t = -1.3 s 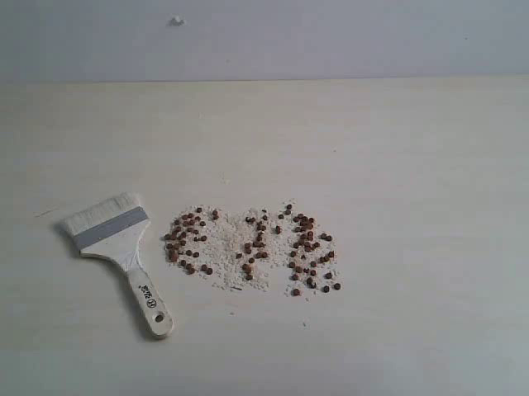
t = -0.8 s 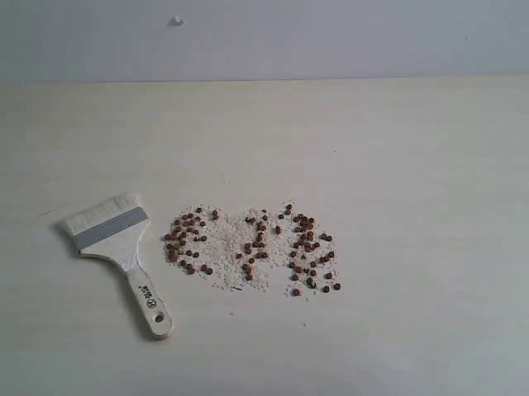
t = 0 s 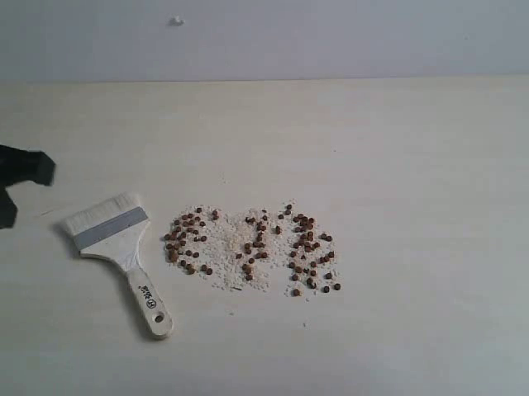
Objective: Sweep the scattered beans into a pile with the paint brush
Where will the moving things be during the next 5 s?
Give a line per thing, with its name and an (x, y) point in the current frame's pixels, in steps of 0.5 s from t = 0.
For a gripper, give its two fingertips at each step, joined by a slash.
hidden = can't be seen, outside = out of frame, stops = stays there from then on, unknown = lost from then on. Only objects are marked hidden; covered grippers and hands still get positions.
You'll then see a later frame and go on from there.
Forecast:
white paint brush: (120, 254) (120, 254) (120, 254) (120, 254) (120, 254) (120, 254) (123, 253) (119, 257) (109, 261) (112, 243) (106, 177)
robot's left gripper: (7, 218)/(7, 218) (55, 221)/(55, 221) (133, 225)/(108, 256) (146, 238)/(85, 277) (153, 249)/(95, 285) (156, 249)/(102, 283) (157, 253)/(112, 281) (145, 263)/(116, 281) (133, 276)/(105, 291) (147, 244)/(125, 265) (142, 169)/(127, 195)

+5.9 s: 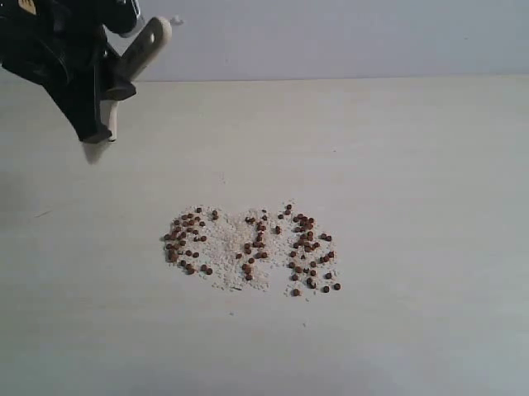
white paint brush: (117, 94) (143, 101) (169, 107) (193, 109) (205, 99) (217, 95) (227, 94) (230, 93) (231, 90) (234, 88) (257, 98)
robot's left gripper: (122, 67)/(132, 94) (148, 88)/(162, 109) (172, 78)/(189, 95) (200, 90)/(216, 109) (209, 76)/(227, 93) (228, 74)/(246, 92) (232, 71)/(251, 90) (236, 72)/(255, 90) (237, 69)/(256, 87) (238, 68)/(257, 86) (264, 70)/(282, 88)
robot's right gripper: outside outside outside (430, 4)/(448, 0) (295, 62)/(329, 47) (253, 46)/(296, 33) (239, 44)/(280, 33) (237, 41)/(278, 30) (245, 43)/(286, 36) (244, 33)/(284, 29) (245, 35)/(283, 31)

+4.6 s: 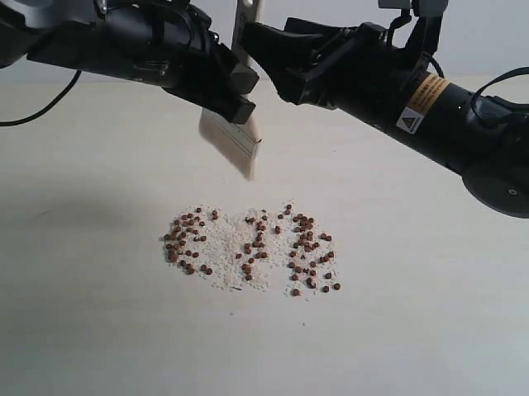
white paint brush: (235, 88) (262, 101) (264, 108) (259, 111) (284, 101) (322, 94) (387, 105) (403, 116) (393, 123) (388, 123) (389, 122)
robot's left gripper: (240, 67)/(259, 85) (267, 71)/(285, 89) (272, 81)/(289, 99) (271, 77)/(288, 96) (271, 66)/(290, 84) (246, 36)/(298, 97) (173, 45)/(174, 45) outside outside stops
robot's right gripper: (244, 32)/(284, 28) (246, 39)/(284, 35) (244, 51)/(277, 43) (258, 49)/(266, 49) (265, 40)/(273, 40) (317, 19)/(327, 17) (390, 50)/(400, 47) (391, 60)/(401, 57) (375, 73)/(384, 71) (370, 71)/(380, 68) (363, 63)/(373, 59)

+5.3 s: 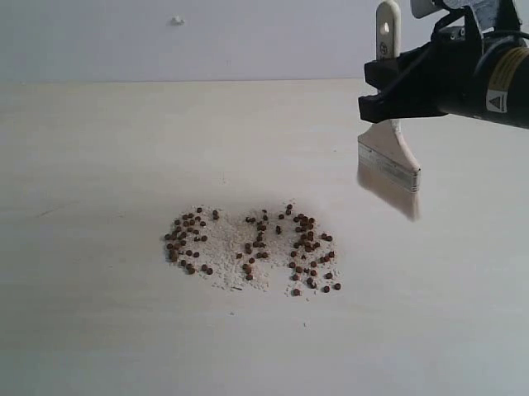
white paint brush: (389, 122) (388, 121) (399, 106) (381, 97) (259, 128) (137, 168) (149, 187) (172, 186) hidden hidden hidden
brown beans and white grains: (251, 248) (251, 248) (251, 248) (251, 248) (251, 248) (251, 248) (251, 248) (252, 248) (258, 248) (266, 248) (270, 248)
robot's right gripper: (366, 72)/(376, 68) (366, 71)/(375, 67) (363, 63)/(372, 57) (400, 15)/(413, 11) (283, 54)/(297, 56) (147, 117)/(158, 122) (174, 122)/(185, 126) (189, 133)/(199, 137) (217, 135)/(227, 137) (226, 117)/(237, 119) (155, 133)/(166, 134)

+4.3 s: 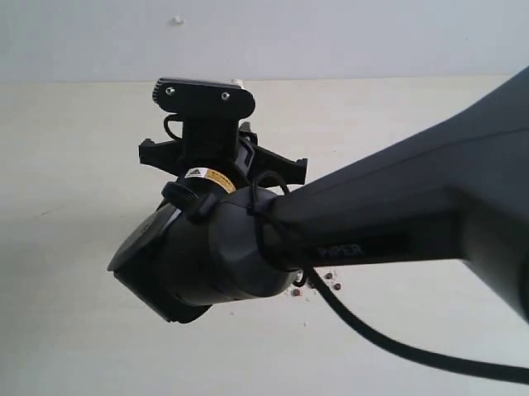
white paint brush: hidden hidden hidden hidden hidden hidden hidden (183, 191) (180, 211) (181, 224) (201, 220)
brown beans and white grains: (264, 248) (268, 248) (272, 248) (276, 248) (277, 248) stops
robot's right gripper: (235, 127)/(246, 129) (175, 114)/(187, 116) (163, 152)/(174, 152) (204, 138)/(215, 137) (199, 100)/(210, 103) (242, 122)/(251, 126) (221, 108)/(232, 111) (160, 119)/(173, 117) (167, 147)/(177, 144) (165, 169)/(175, 166) (175, 174)/(185, 172)

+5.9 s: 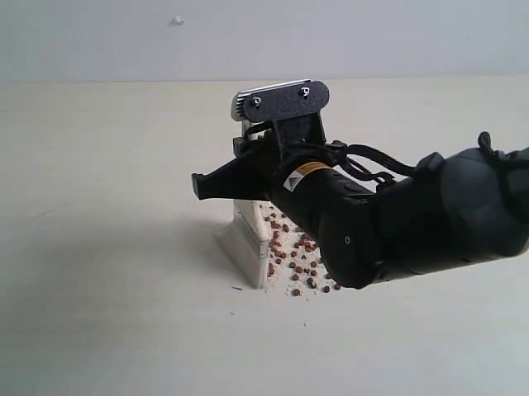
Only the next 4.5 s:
white paint brush: (246, 206) (276, 141) (328, 106) (367, 142) (392, 190) hidden (317, 210) hidden hidden (282, 168)
brown beans and white grains: (287, 248) (287, 248) (287, 248) (287, 248) (287, 248) (287, 248) (274, 247) (272, 245) stops
robot's right gripper: (237, 145)/(247, 143) (228, 93)/(239, 91) (305, 34)/(314, 26) (344, 95)/(354, 93) (374, 132)/(386, 129) (356, 161)/(367, 160) (311, 146)/(321, 146) (342, 100)/(354, 100) (300, 107)/(310, 103) (245, 133)/(253, 128)

